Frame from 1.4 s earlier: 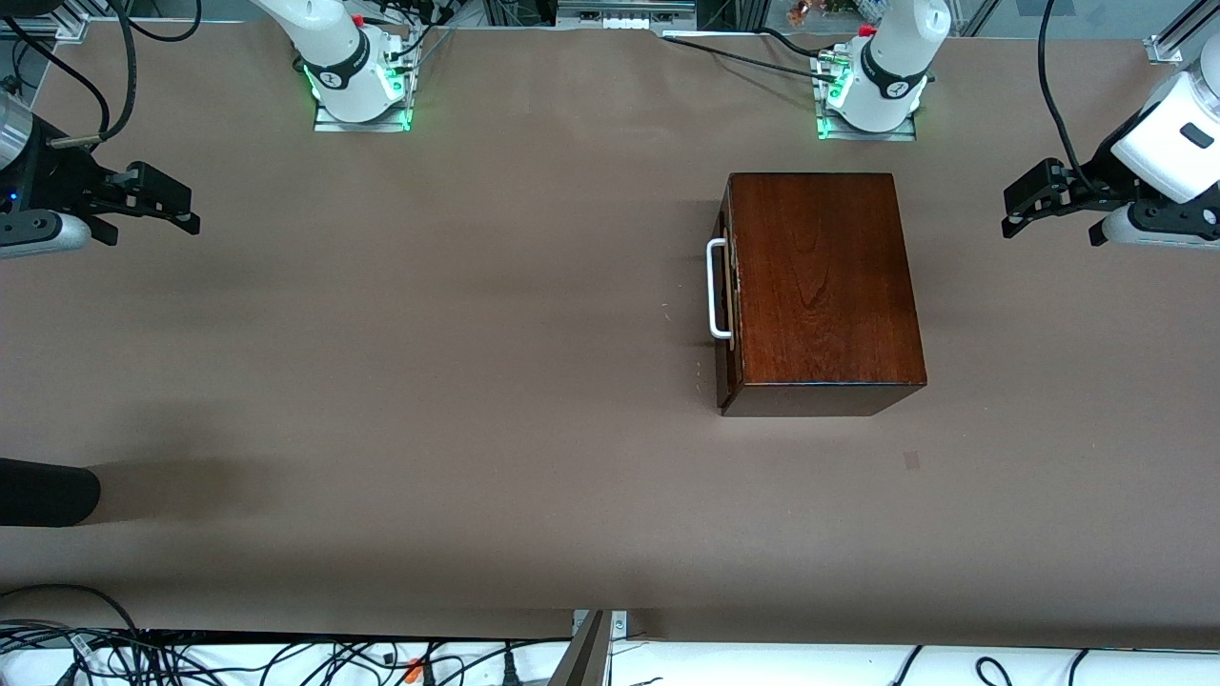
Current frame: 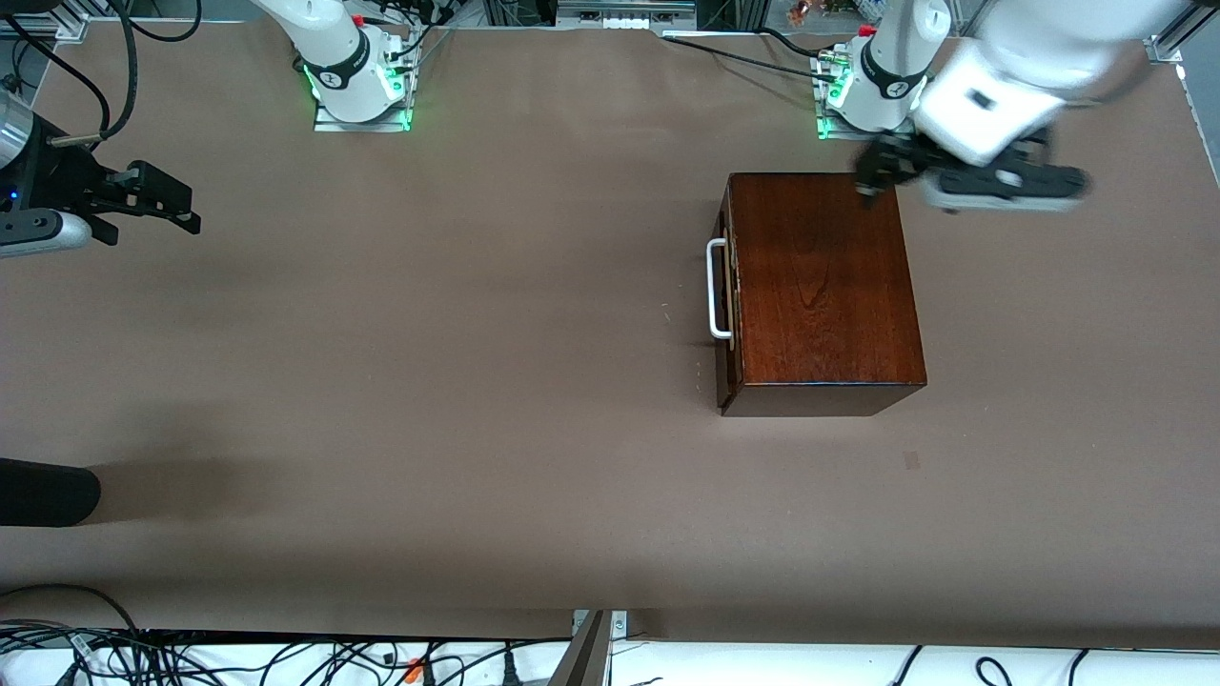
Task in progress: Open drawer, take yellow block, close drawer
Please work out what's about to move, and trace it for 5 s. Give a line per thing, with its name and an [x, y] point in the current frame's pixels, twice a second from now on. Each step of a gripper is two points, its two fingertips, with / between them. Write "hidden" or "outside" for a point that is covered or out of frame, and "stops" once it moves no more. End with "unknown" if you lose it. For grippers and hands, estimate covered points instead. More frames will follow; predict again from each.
robot's left gripper: [860, 200]/[939, 204] [713, 166]/[787, 162] [672, 188]/[740, 182] [663, 231]/[725, 227] [660, 260]/[718, 260] [665, 286]/[720, 284] [663, 295]/[717, 293] [666, 303]/[719, 298] stops

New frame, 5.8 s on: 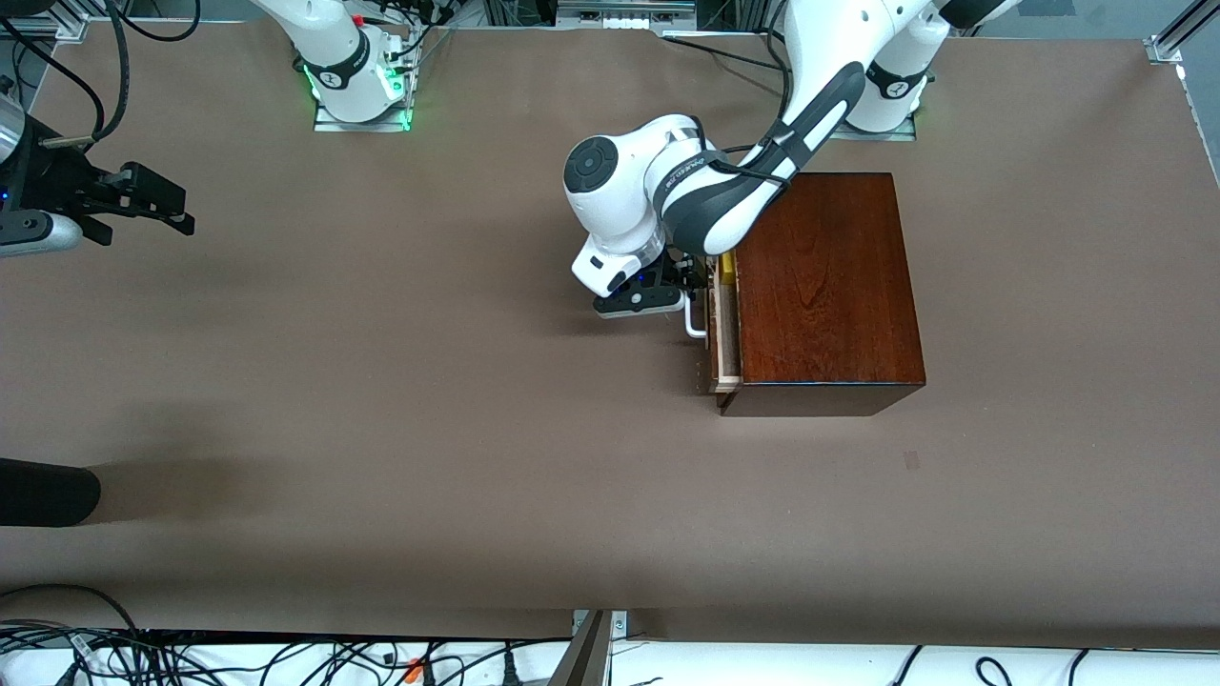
wooden drawer with white handle: [780, 293] [765, 293] [747, 293] [729, 293] [715, 293] stops
yellow block: [736, 263] [723, 263] [705, 263] [687, 263] [673, 263] stops
robot's left gripper: [637, 300]/[689, 294] [621, 299]/[673, 293] [604, 299]/[656, 293] [584, 298]/[636, 292] [572, 297]/[624, 292] [556, 295]/[610, 289] [608, 242]/[675, 236] [753, 219]/[828, 211] [868, 240]/[944, 235] [1008, 216]/[1087, 220] [1012, 220]/[1091, 224]
robot's right gripper: [113, 237]/[188, 228] [112, 237]/[187, 228] [107, 237]/[183, 229] [103, 237]/[178, 229] [100, 236]/[176, 229] [98, 236]/[174, 230] [98, 236]/[173, 230] [115, 251]/[189, 244] [194, 253]/[267, 232] [399, 249]/[453, 204] [576, 282]/[606, 232]

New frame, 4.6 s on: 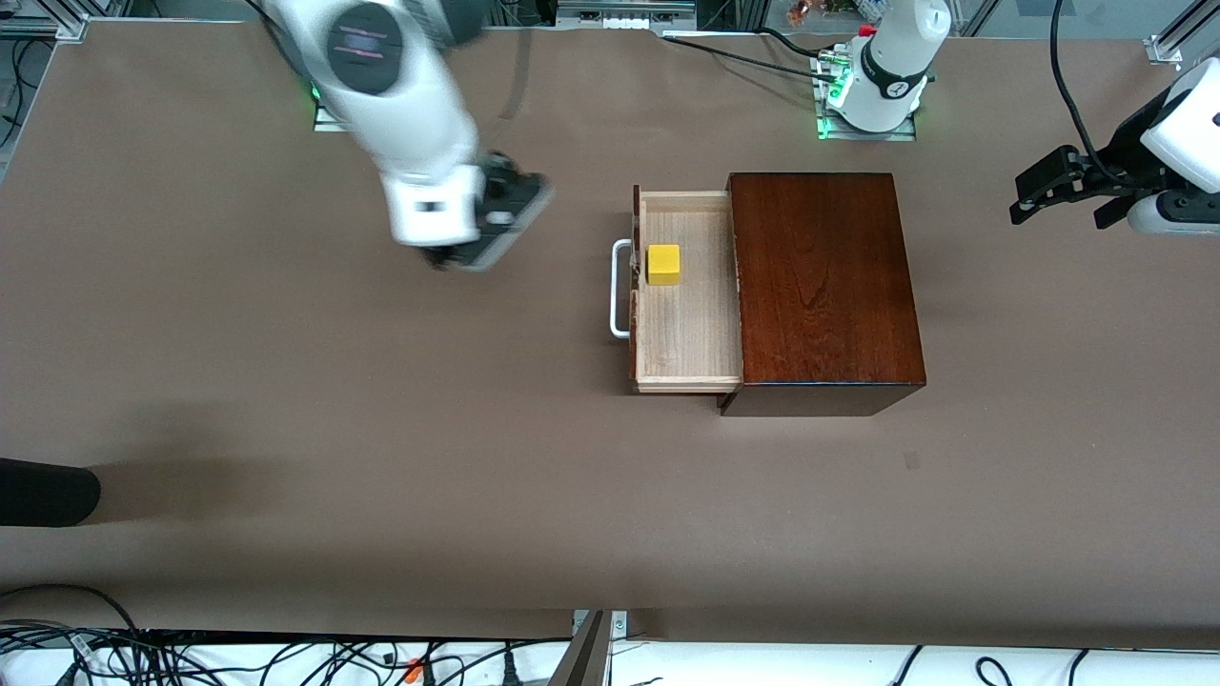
yellow block: [663, 263] [663, 263] [663, 263] [663, 263] [663, 263] [663, 263] [663, 263] [662, 263] [656, 259] [626, 267] [526, 287]
robot's right gripper: [449, 259]/[497, 211] [590, 280]/[618, 231] [636, 262]/[647, 214] [660, 286]/[666, 240] [668, 286]/[671, 241] [664, 286]/[664, 240] [661, 286]/[661, 241] [660, 281]/[659, 251] [655, 271]/[655, 244] [634, 272]/[639, 243] [517, 303]/[536, 269]

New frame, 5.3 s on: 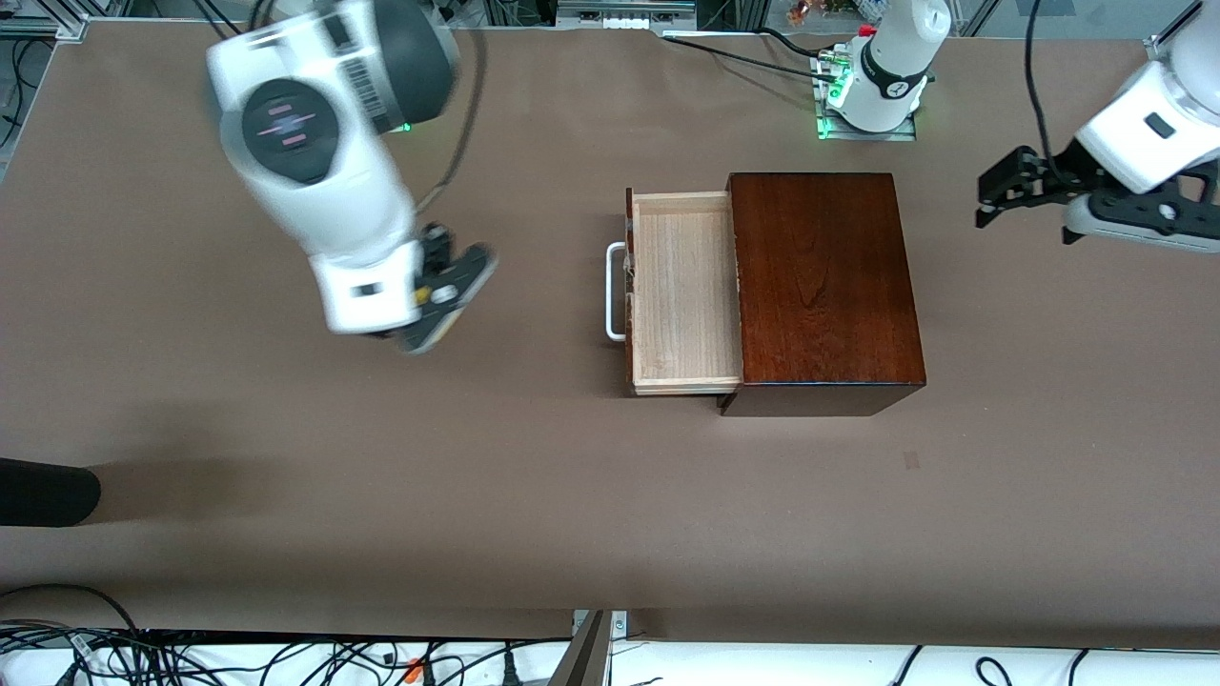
wooden drawer with white handle: [701, 293] [701, 293] [701, 293] [701, 293] [701, 293] [701, 293] [701, 293] [701, 293] [710, 293] [720, 293] [737, 293]
yellow block: [427, 292] [337, 315] [285, 313] [295, 313] [329, 324] [336, 330] stops
robot's left gripper: [979, 220]/[1059, 235] [884, 196]/[962, 222] [753, 192]/[818, 230] [620, 192]/[659, 238] [602, 212]/[613, 265] [608, 233]/[606, 285] [613, 242]/[609, 292] [618, 249]/[615, 298] [622, 256]/[618, 305] [628, 255]/[626, 304] [653, 256]/[654, 306]
robot's right gripper: [404, 323]/[432, 292] [300, 326]/[334, 300] [252, 309]/[287, 288] [263, 309]/[296, 297] [316, 327]/[347, 321] [315, 328]/[345, 324] [306, 330]/[348, 326] [282, 338]/[336, 332] [223, 306]/[285, 297] [136, 255]/[210, 246] [102, 247]/[183, 240]

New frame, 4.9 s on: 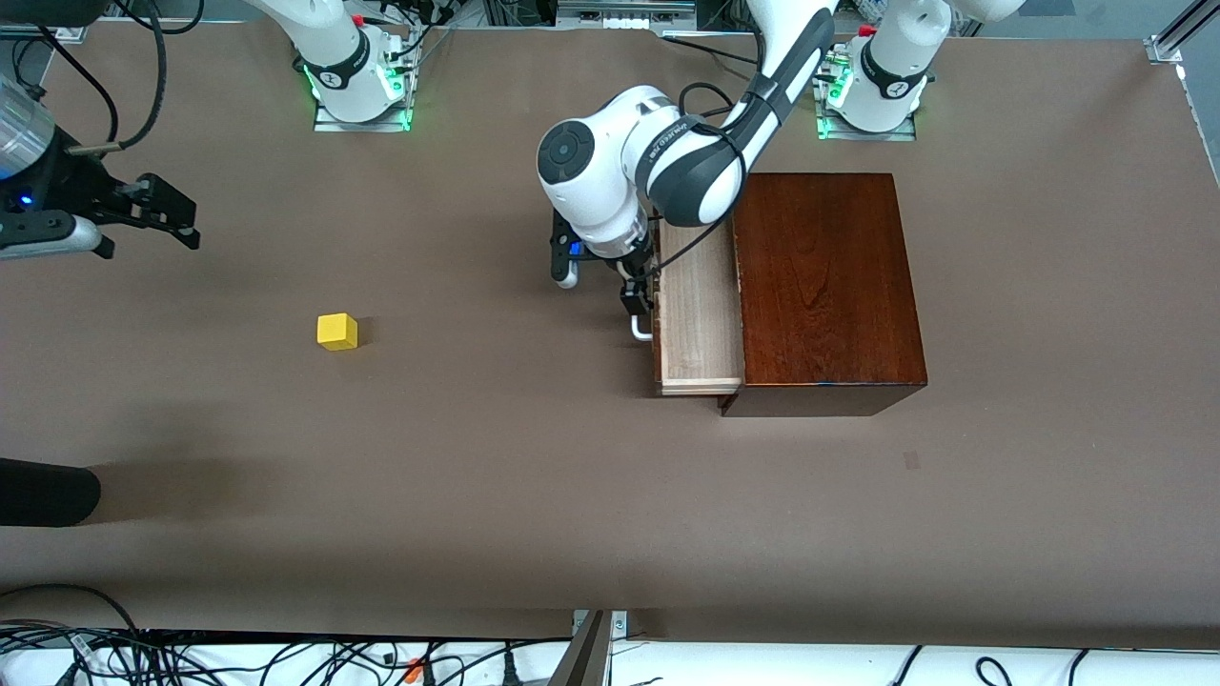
wooden drawer with white handle: [728, 293] [757, 293] [777, 293] [797, 293] stops
robot's left gripper: [647, 255]/[647, 306] [676, 266]/[679, 318] [691, 269]/[696, 321] [715, 277]/[724, 329] [722, 278]/[732, 331] [703, 280]/[728, 329] [705, 254]/[751, 298] [814, 271]/[885, 308] [926, 277]/[1009, 299] [1005, 259]/[1089, 270] [1025, 255]/[1107, 267]
robot's right gripper: [115, 252]/[193, 244] [83, 244]/[166, 238] [97, 231]/[179, 223] [107, 234]/[188, 226] [128, 231]/[208, 220] stops

